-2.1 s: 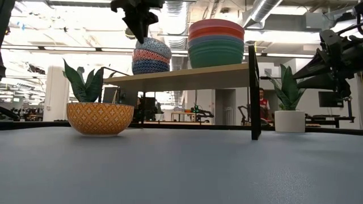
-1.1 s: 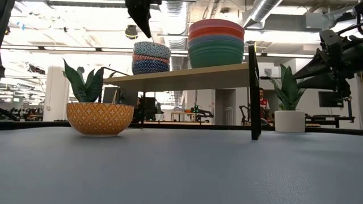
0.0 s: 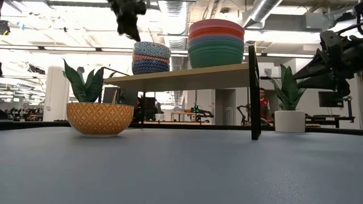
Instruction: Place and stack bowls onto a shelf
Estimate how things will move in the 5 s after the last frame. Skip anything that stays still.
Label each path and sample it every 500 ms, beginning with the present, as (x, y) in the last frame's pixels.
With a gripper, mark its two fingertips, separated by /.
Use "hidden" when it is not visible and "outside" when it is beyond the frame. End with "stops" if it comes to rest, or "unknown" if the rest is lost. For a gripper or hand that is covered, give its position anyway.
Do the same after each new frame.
robot's left gripper: (140, 43)/(140, 43) (139, 60)/(139, 60) (138, 66)/(138, 66) (138, 56)/(138, 56) (136, 57)/(136, 57) (134, 60)/(134, 60) (138, 53)/(138, 53) (136, 59)/(136, 59) (148, 53)/(148, 53) (150, 60)/(150, 60) (150, 52)/(150, 52)

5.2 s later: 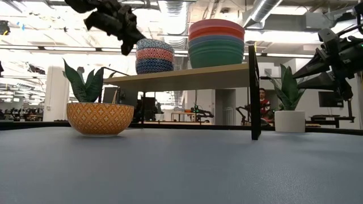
orange patterned bowl: (100, 119) (100, 119) (100, 119) (100, 119) (101, 119) (102, 112) (112, 61) (135, 13) (153, 12) (154, 26) (155, 34)
robot's left gripper: (149, 43)/(149, 43) outside (122, 30)/(115, 20) (91, 87)/(78, 78) (85, 114)/(71, 109) (83, 112)/(82, 111) (94, 42)/(94, 42) outside (156, 18)/(156, 18) (152, 33)/(152, 33) (152, 31)/(152, 31)

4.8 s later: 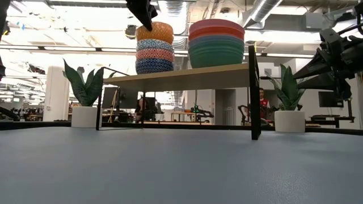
robot's left gripper: (152, 31)/(152, 31) (152, 31)/(152, 31) (152, 33)/(151, 32) (151, 34)/(151, 34) (153, 33)/(151, 32) (153, 34)/(151, 32) (154, 31)/(152, 30) (161, 11)/(160, 9) (178, 19)/(178, 19) (175, 36)/(175, 36) (174, 39)/(174, 39)

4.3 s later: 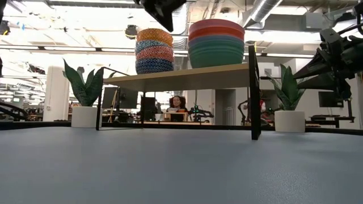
robot's left gripper: (173, 29)/(173, 29) (173, 38)/(173, 38) (180, 33)/(180, 33) (178, 37)/(178, 37) (176, 42)/(176, 42) (178, 44)/(178, 44) (170, 39)/(170, 39) (171, 45)/(171, 45) (172, 51)/(172, 51) (173, 60)/(173, 60) (179, 46)/(179, 46)
robot's right gripper: (292, 79)/(296, 88) (292, 79)/(296, 88) (292, 79)/(296, 88) (292, 79)/(296, 88) (292, 79)/(296, 88) (292, 79)/(296, 88) (292, 79)/(296, 88) (292, 79)/(296, 88) (292, 79)/(296, 88) (292, 79)/(296, 88) (293, 54)/(291, 66)

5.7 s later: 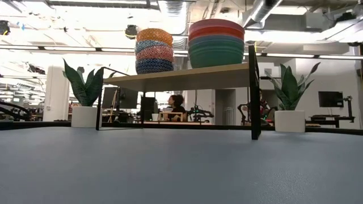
robot's right gripper: outside outside (149, 16)/(149, 16) (151, 38)/(151, 38) (158, 40)/(158, 40) (158, 42)/(158, 42) (156, 45)/(156, 45) (156, 46)/(156, 46) (158, 52)/(158, 51) (162, 48)/(162, 48) (159, 51)/(159, 51)

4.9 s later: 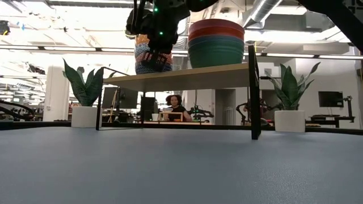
robot's left gripper: outside outside outside outside (74, 28)/(74, 28) (65, 66)/(65, 66) (50, 55)/(50, 55) (21, 19)/(21, 19) outside outside outside
robot's right gripper: (161, 50)/(161, 50) (156, 47)/(156, 47) outside (236, 5)/(236, 5) (271, 30)/(271, 31) (280, 58)/(280, 59) (279, 63)/(279, 64) (278, 66)/(278, 67) stops

